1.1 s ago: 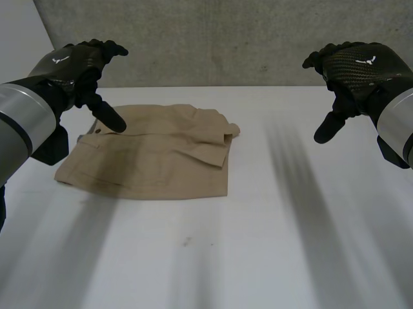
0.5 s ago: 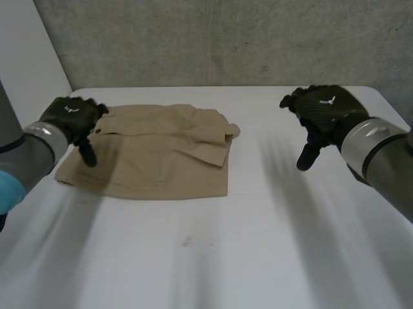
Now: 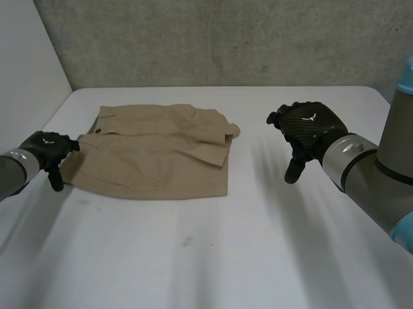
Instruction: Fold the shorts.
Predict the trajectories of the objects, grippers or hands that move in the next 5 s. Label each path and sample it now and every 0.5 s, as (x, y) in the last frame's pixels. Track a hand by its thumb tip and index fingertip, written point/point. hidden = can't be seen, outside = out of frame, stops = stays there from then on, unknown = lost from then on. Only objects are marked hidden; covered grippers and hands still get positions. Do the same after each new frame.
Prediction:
khaki shorts: (152, 152) (152, 152) (155, 151) (80, 131) (172, 181) (201, 195) (199, 194) (197, 191) (189, 180) (197, 196) (208, 213)
left black-gloved robot hand: (58, 189)/(78, 147) (64, 185)/(79, 152) (69, 169)/(78, 145) outside (249, 205)/(286, 142) (187, 195)/(216, 135) (163, 200)/(174, 174) (157, 191)/(162, 175) (148, 166)/(154, 148) (141, 146)/(146, 127) (138, 140)/(141, 117)
right black-gloved robot hand: (290, 180)/(268, 121) (292, 180)/(270, 122) (293, 181)/(271, 123) (296, 175)/(274, 116) (325, 149)/(311, 85) (311, 195)/(284, 136) (297, 244)/(268, 193) (290, 248)/(268, 210) (291, 222)/(277, 199) (303, 172)/(291, 153) (314, 136)/(302, 116)

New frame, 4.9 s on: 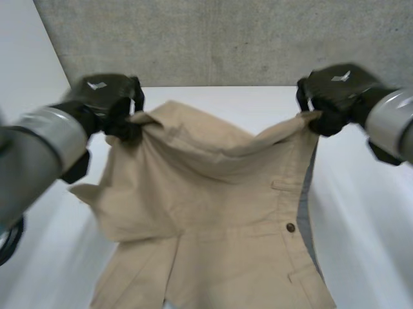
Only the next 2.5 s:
khaki shorts: (206, 216) (212, 202) (217, 188) (219, 182) (217, 179) (217, 178)
left black-gloved robot hand: (137, 132)/(139, 113) (144, 171)/(152, 134) (150, 210)/(165, 156) (151, 222)/(159, 185) (135, 196)/(140, 161) (127, 217)/(143, 163)
right black-gloved robot hand: (314, 127)/(304, 110) (312, 171)/(293, 139) (310, 215)/(281, 169) (310, 231)/(287, 194) (307, 220)/(294, 198) (310, 213)/(304, 200)

